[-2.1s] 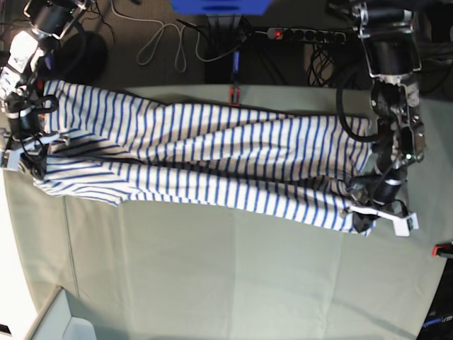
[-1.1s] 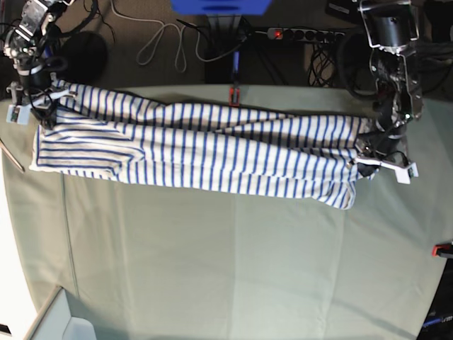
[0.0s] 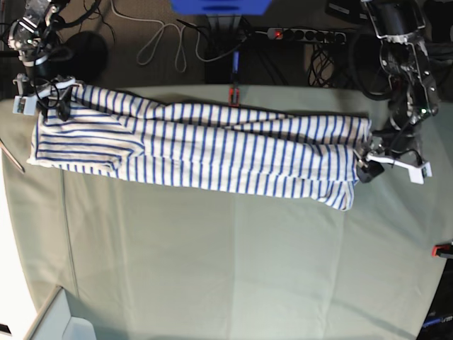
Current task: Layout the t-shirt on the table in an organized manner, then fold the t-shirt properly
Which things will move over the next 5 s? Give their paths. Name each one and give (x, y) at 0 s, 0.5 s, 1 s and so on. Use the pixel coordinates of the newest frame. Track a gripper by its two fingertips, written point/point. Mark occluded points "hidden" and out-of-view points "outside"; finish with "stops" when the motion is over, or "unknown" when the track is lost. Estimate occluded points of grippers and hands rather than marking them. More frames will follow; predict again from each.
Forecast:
blue and white striped t-shirt: (191, 144) (190, 144) (185, 144) (173, 143) (150, 142) (146, 140) (142, 140) stops
robot's left gripper: (387, 162)/(363, 177) (373, 156)/(351, 172) (348, 161)/(345, 163) (318, 186)/(314, 187) (213, 163)/(208, 161) (171, 151)/(167, 149) (159, 156)/(155, 154) (154, 160)/(130, 143) (166, 163)/(142, 144) (149, 169)/(118, 161) (175, 184)/(144, 176)
robot's right gripper: (65, 117)/(51, 115) (65, 118)/(51, 115) (65, 118)/(52, 115) (70, 118)/(56, 116) (72, 119)/(58, 117) (72, 119)/(58, 117) (71, 119)/(57, 117) (69, 122)/(55, 120) (69, 123)/(55, 121) (69, 127)/(55, 125) (69, 128)/(55, 126)

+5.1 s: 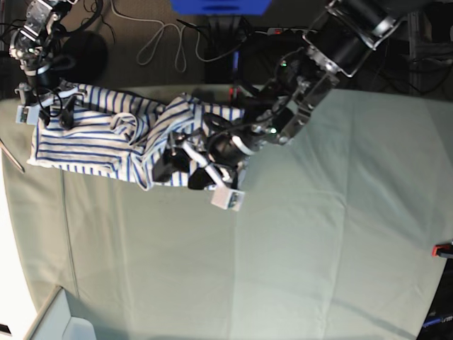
robot's left gripper: (189, 184)/(158, 176) (141, 162)/(111, 152) (108, 158)/(80, 137) (167, 162)/(139, 139) (135, 116)/(110, 94) (133, 133)/(109, 108) (237, 199)/(206, 189) (259, 162)/(230, 161) (263, 172)/(235, 172) (264, 174)/(236, 174) (273, 180)/(245, 183)
robot's right gripper: (69, 127)/(55, 125) (69, 128)/(55, 126) (70, 127)/(55, 125) (70, 127)/(55, 125) (69, 128)/(55, 125) (69, 127)/(55, 125) (63, 141)/(48, 139) (51, 156)/(30, 151) (62, 138)/(41, 133) (75, 147)/(72, 147) (66, 162)/(63, 162)

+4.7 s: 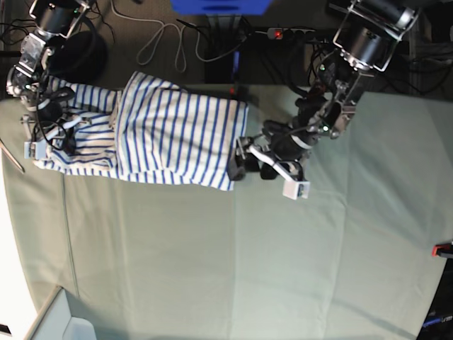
blue and white striped t-shirt: (140, 135) (142, 142) (145, 150) (147, 156) (156, 156) (175, 157) (177, 157) stops
robot's left gripper: (265, 175)/(237, 175) (277, 182)/(249, 185) (304, 190)/(278, 198) (319, 182)/(293, 191) (319, 180)/(293, 189) (332, 174)/(306, 181) (332, 171)/(306, 178) (332, 172)/(306, 179) (329, 178)/(302, 185) stops
robot's right gripper: (73, 150)/(70, 150) (61, 182)/(57, 182) (83, 184)/(80, 184) (83, 197)/(79, 198) (108, 193)/(104, 194) (184, 182)/(180, 184) (204, 178)/(196, 183) (237, 168)/(212, 189) (189, 158)/(163, 172) (202, 139)/(177, 155) (200, 125)/(189, 133)

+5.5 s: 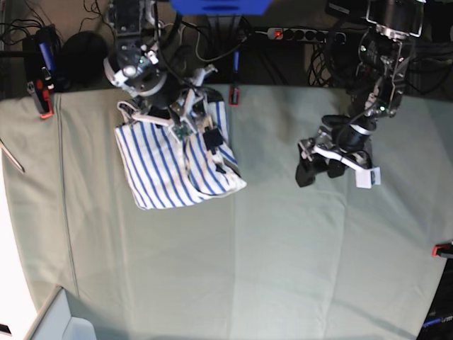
blue and white striped t-shirt: (177, 154) (177, 154) (177, 154) (179, 153) (187, 148) stops
robot's left gripper: (330, 175)/(303, 182) (330, 175)/(303, 182) (329, 171)/(302, 178) (330, 171)/(304, 178) (331, 171)/(304, 178) (330, 169)/(304, 175) (354, 170)/(329, 180) (346, 168)/(321, 179) (340, 183)/(315, 193) (266, 165)/(236, 166) (240, 144)/(213, 148)
robot's right gripper: (202, 114)/(190, 122) (213, 109)/(192, 122) (211, 103)/(199, 111) (213, 105)/(211, 106) (247, 91)/(246, 93) (235, 107)/(233, 109) (239, 101)/(222, 116) (155, 150)/(154, 151) (156, 141)/(155, 141) (139, 148)/(138, 148) (133, 144)/(132, 144)

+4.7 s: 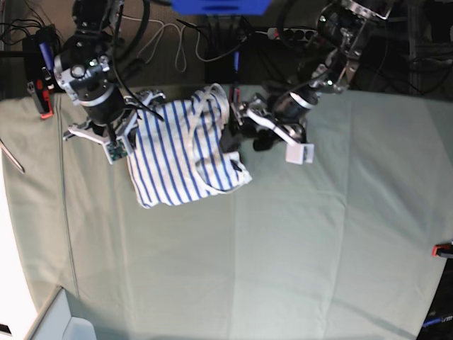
blue and white striped t-shirt: (185, 150) (184, 151) (192, 163) (198, 181) (177, 184) (159, 183) (148, 177) (147, 176) (148, 180) (150, 184) (151, 185)
robot's left gripper: (256, 149)/(227, 150) (236, 147)/(208, 152) (212, 150)/(205, 150) (229, 212)/(223, 210) (190, 205)/(187, 199) (177, 205)/(175, 198) (155, 202)/(153, 184) (136, 206)/(134, 181) (146, 229)/(138, 205) (148, 250)/(134, 229) (250, 218)/(229, 212)
robot's right gripper: (134, 147)/(133, 147) (133, 143)/(133, 143) (133, 138)/(132, 138) (118, 136)/(117, 137) (109, 133)/(108, 133) (109, 133)/(108, 134) (109, 134)/(108, 134) (109, 134)/(108, 134) (109, 134)/(108, 135) (109, 134)/(109, 135) (88, 170)/(88, 170)

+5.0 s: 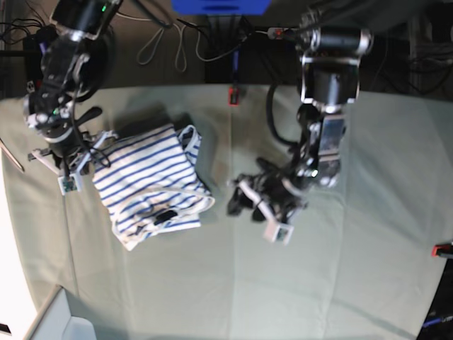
blue and white striped t-shirt: (151, 185) (151, 185) (152, 189) (153, 190) (156, 189) (159, 189) stops
robot's left gripper: (250, 218)/(229, 212) (230, 159)/(210, 151) (194, 168)/(175, 159) (218, 169)/(199, 163) (249, 168)/(232, 165) (318, 184)/(302, 186) (291, 176)/(273, 176) (229, 176)/(224, 175) (221, 165)/(221, 165) (201, 176)/(201, 176) (175, 156)/(175, 156)
robot's right gripper: (88, 170)/(88, 170) (79, 171)/(78, 172) (103, 147)/(103, 147) (101, 147)/(100, 147) (88, 172)/(87, 172) (115, 154)/(114, 154) (130, 153)/(123, 156) (143, 164)/(142, 164) (148, 162)/(147, 162) stops

